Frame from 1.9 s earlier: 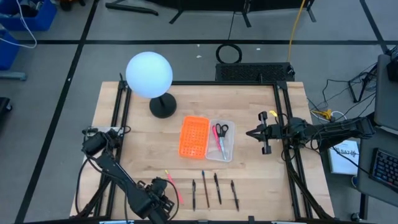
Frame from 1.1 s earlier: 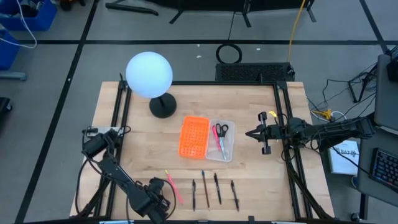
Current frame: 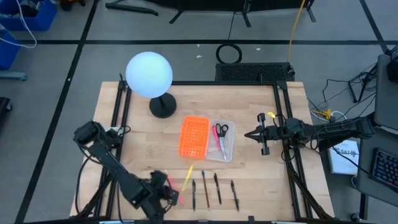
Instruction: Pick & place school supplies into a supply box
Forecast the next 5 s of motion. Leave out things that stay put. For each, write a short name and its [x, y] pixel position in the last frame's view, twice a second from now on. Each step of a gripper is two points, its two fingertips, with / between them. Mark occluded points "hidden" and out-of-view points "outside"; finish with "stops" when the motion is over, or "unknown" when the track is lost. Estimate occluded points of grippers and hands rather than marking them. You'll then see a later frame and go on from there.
yellow pencil: [188, 177] [201, 171] stops
robot's left gripper: [174, 188]/[174, 188] [186, 174]/[186, 174] [206, 157]/[206, 157] [168, 137]/[168, 137] [161, 141]/[161, 141] [154, 144]/[154, 144] [146, 142]/[146, 142] [154, 139]/[154, 139] [156, 125]/[156, 127] stops
robot's right gripper: [244, 135]/[244, 135] [244, 136]/[244, 136] [245, 135]/[245, 135] [246, 142]/[246, 142] [245, 134]/[245, 134] [245, 133]/[245, 133] [245, 133]/[245, 133] [244, 130]/[244, 130] [231, 138]/[231, 138] [218, 182]/[218, 182] [228, 209]/[228, 209]

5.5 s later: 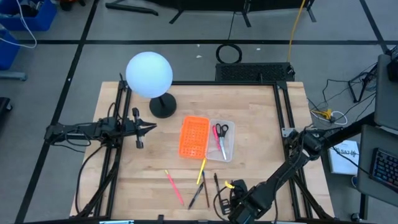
black pen: hidden hidden [234, 197] [233, 195] [228, 183] [227, 175] [216, 152] [214, 137] stops
robot's right gripper: [234, 204]/[235, 204] [230, 201]/[237, 199] [244, 197]/[248, 195] [242, 191]/[243, 189] [236, 183]/[237, 182] [229, 183]/[229, 182] [217, 154]/[217, 154] [215, 143]/[216, 142] [215, 145]/[215, 145] [212, 145]/[216, 144] [218, 130]/[221, 127]

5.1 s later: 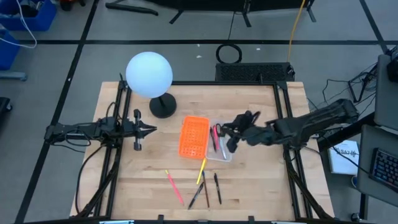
robot's left gripper: [157, 128]/[157, 129] [155, 143]/[154, 145] [158, 137]/[158, 138] [159, 133]/[159, 134] [159, 134]/[159, 135] [165, 142]/[165, 142] [181, 171]/[181, 171] [197, 204]/[197, 204] [196, 197]/[197, 201] [191, 196]/[195, 203] [187, 195]/[190, 199]
robot's right gripper: [221, 126]/[223, 123] [226, 132]/[226, 132] [241, 134]/[241, 134] [249, 134]/[249, 134] [255, 134]/[255, 134] stops

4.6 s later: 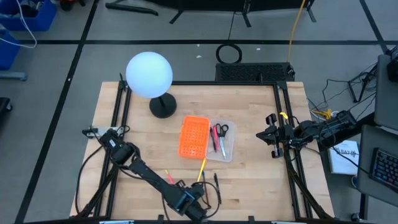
black pen: hidden hidden hidden hidden [210, 162] [217, 139] stops
brown pencil with blue eraser: [206, 190] [206, 190] [209, 190] [213, 189] stops
robot's left gripper: [191, 196]/[196, 204] [187, 194]/[189, 197] [191, 194]/[192, 195] [198, 191]/[198, 192] [211, 166]/[213, 167] [215, 143]/[216, 143] [216, 143]/[217, 143] [215, 139]/[217, 139] [213, 141]/[214, 142] [215, 142]/[216, 142] [215, 142]/[220, 145]

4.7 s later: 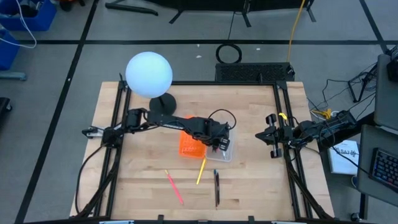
robot's left gripper: [214, 143]/[217, 144] [219, 138]/[223, 141] [182, 145]/[182, 145] [176, 149]/[176, 149] [186, 156]/[186, 156] [177, 161]/[177, 161] [171, 168]/[171, 169] [172, 165]/[172, 166] [173, 170]/[171, 174] [173, 173]/[166, 178] [169, 168]/[162, 172]

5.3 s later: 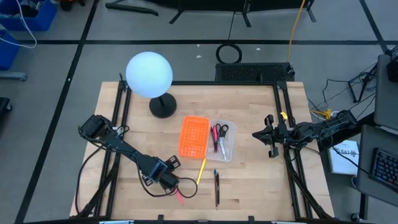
pink pen: [174, 187] [174, 187] [174, 187] [175, 187] [179, 181] [183, 174] [194, 158] [205, 142] [215, 126] [214, 129] [213, 139]
robot's left gripper: [171, 170]/[164, 174] [170, 171]/[163, 175] [170, 172]/[163, 176] [170, 174]/[164, 177] [169, 175]/[169, 175] [177, 161]/[176, 161] [204, 138]/[203, 138] [216, 130]/[215, 130] [217, 125]/[217, 125] [216, 127]/[215, 127] [218, 138]/[214, 138]

